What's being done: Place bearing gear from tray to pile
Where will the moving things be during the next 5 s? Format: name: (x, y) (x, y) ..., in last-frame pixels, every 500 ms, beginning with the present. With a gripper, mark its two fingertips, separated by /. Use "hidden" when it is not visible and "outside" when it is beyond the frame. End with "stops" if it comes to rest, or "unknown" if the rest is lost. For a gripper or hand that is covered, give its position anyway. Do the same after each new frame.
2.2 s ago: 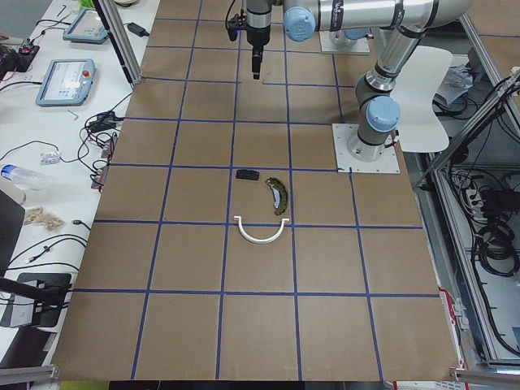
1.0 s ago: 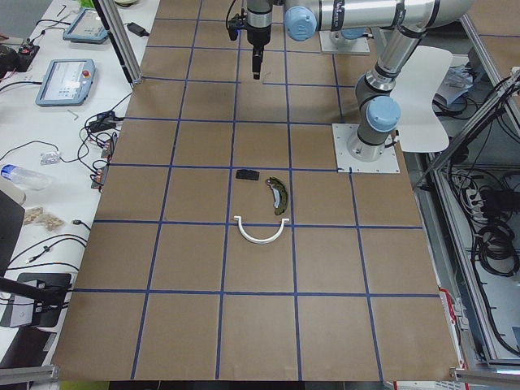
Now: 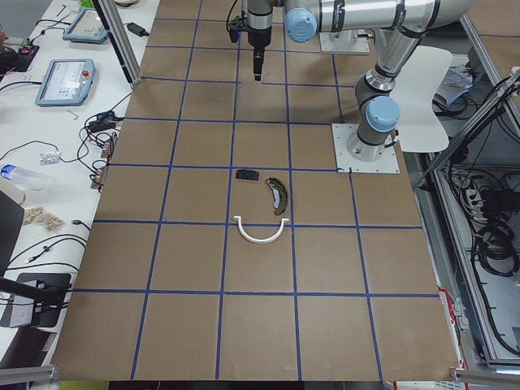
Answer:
robot's right gripper: outside outside outside outside outside outside outside outside outside outside (236, 9)/(233, 7)

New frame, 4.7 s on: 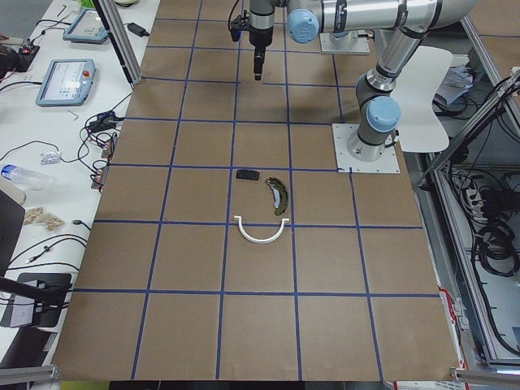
small black bearing gear: hidden hidden (245, 78) (246, 83) (247, 94) stops
robot's left gripper: (258, 81)/(260, 66) (257, 81)/(259, 66) (253, 82)/(255, 67) (252, 83)/(254, 67) (250, 91)/(251, 76) (244, 94)/(242, 79) (238, 94)/(232, 80) (241, 99)/(233, 87) (247, 98)/(239, 86) (252, 100)/(246, 92) (250, 99)/(248, 95)
robot's right gripper: outside (236, 25)/(233, 23) (243, 67)/(242, 64) (252, 84)/(249, 78) (238, 60)/(233, 49) (230, 23)/(226, 12) outside outside outside outside outside

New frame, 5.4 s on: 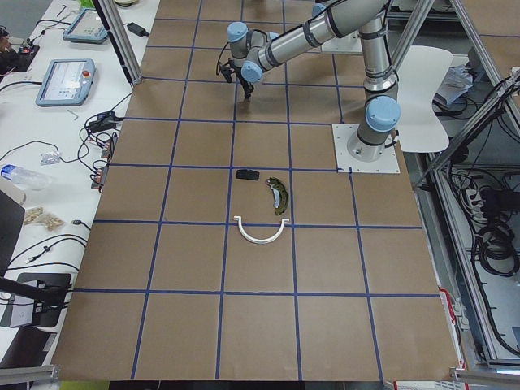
small black bearing gear: (247, 96) (242, 96) (239, 117) (236, 141) (243, 167) (248, 186) (247, 187) stops
small black bearing gear: hidden hidden hidden hidden hidden (246, 36) (246, 60) (246, 85) hidden hidden hidden
robot's left gripper: (249, 98)/(247, 96) (244, 97)/(243, 95) (236, 114)/(236, 112) (237, 142)/(237, 140) (251, 179)/(251, 176) (252, 190)/(253, 187) (248, 190)/(248, 187) (247, 191)/(247, 188) (243, 192)/(245, 176) (225, 159)/(228, 141) (225, 117)/(228, 101)
robot's right gripper: outside outside outside outside (246, 9)/(246, 6) (247, 50)/(248, 47) (247, 82)/(249, 79) (244, 86)/(248, 78) (236, 48)/(240, 37) outside outside

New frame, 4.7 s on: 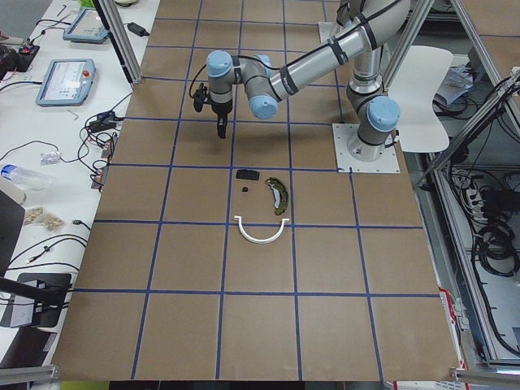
small black bearing gear: hidden (246, 89) (246, 89) (246, 89) (246, 89) (246, 89) (246, 89) (243, 92) (233, 101) (223, 109) (216, 130)
robot's left gripper: (223, 140)/(225, 122) (228, 107)/(231, 92) (240, 96)/(244, 82) (245, 95)/(249, 83) (245, 97)/(249, 85) (247, 95)/(250, 85) (247, 94)/(251, 85) (246, 95)/(249, 87) (246, 91)/(247, 88) (231, 96)/(232, 92) (218, 132)/(219, 128)

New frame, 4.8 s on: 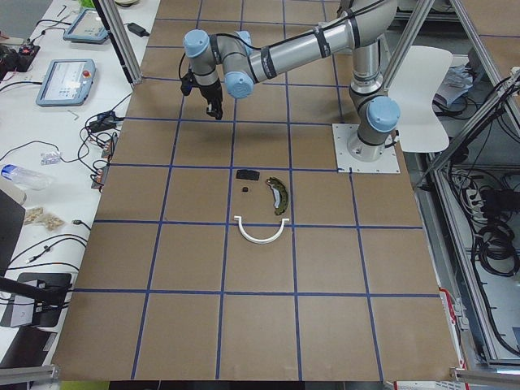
small black bearing gear: (216, 115) (217, 164) (224, 179) (232, 189) (238, 195) (241, 196) stops
robot's left gripper: (220, 118)/(221, 114) (221, 166)/(222, 160) (229, 189)/(229, 184) (237, 195)/(237, 189) (242, 197)/(242, 191) (244, 197)/(244, 191) (244, 200)/(243, 187) (234, 197)/(233, 177) (219, 156)/(218, 136) (222, 95)/(223, 77) (230, 74)/(232, 57)

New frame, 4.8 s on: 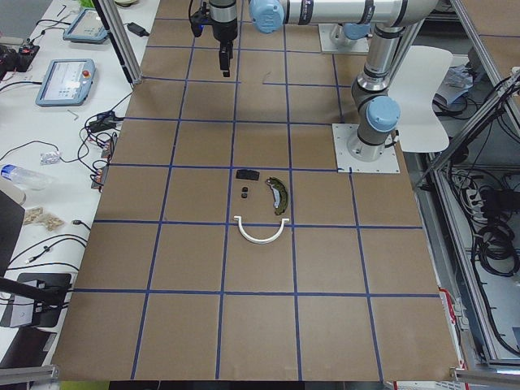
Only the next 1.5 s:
robot's left gripper: (227, 78)/(230, 61) (235, 66)/(238, 50) (249, 69)/(251, 53) (254, 71)/(256, 55)

